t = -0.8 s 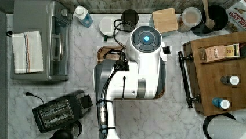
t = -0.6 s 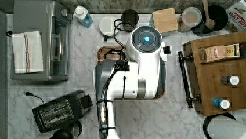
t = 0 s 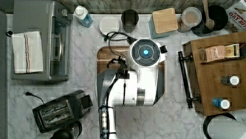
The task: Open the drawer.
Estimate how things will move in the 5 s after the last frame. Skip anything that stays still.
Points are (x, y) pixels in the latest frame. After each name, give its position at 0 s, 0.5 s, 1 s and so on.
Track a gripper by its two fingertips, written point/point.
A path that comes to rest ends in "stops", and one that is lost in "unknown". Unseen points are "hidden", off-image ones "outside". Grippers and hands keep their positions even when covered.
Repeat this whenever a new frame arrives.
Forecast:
wooden drawer with black handle: (213, 74) (213, 74) (213, 74) (213, 74) (213, 74) (212, 74) (212, 74) (212, 74) (205, 76) (197, 77) (185, 80)
gripper: (145, 70)/(127, 63) (155, 74)/(136, 77) (179, 77)/(161, 79) (198, 79)/(179, 81) (196, 79)/(178, 81) (194, 76)/(177, 79) (189, 78)/(173, 80) (189, 79)/(173, 81) (183, 80)/(168, 84) (176, 82)/(160, 85) (157, 85)/(142, 88)

